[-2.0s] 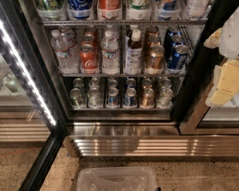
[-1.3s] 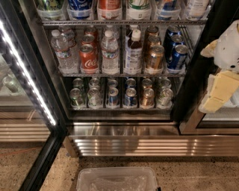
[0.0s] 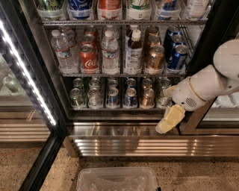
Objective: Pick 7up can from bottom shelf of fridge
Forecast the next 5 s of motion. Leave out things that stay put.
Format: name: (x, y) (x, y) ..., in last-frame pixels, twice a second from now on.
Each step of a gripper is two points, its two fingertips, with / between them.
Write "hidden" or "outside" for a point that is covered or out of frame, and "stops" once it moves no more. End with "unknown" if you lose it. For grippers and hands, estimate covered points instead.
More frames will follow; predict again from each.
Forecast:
gripper with yellow fingers: (164, 92)/(158, 131) (146, 101)/(136, 133) (134, 103)/(123, 132) (125, 102)/(114, 130) (114, 103)/(104, 129) (108, 104)/(99, 127) (103, 105)/(94, 126) (99, 104)/(91, 123) (99, 99)/(90, 119) (99, 96)/(90, 115) (101, 93)/(91, 112)

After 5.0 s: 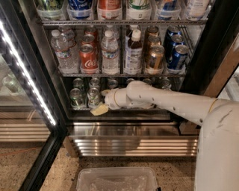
gripper with yellow fingers: (101, 93)/(91, 112) (98, 91)/(87, 111) (94, 91)/(83, 110) (91, 91)/(81, 106) (90, 91)/(82, 104) (90, 91)/(82, 103) (93, 90)/(84, 102) (94, 89)/(85, 101) (95, 87)/(86, 100) (95, 87)/(85, 101) (94, 87)/(84, 103)

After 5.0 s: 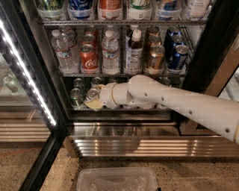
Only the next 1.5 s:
7up can: (95, 100) (99, 100) (103, 101) (106, 101)
gripper with yellow fingers: (94, 87)/(84, 103) (98, 87)/(88, 103) (102, 87)/(93, 104) (104, 87)/(95, 104)

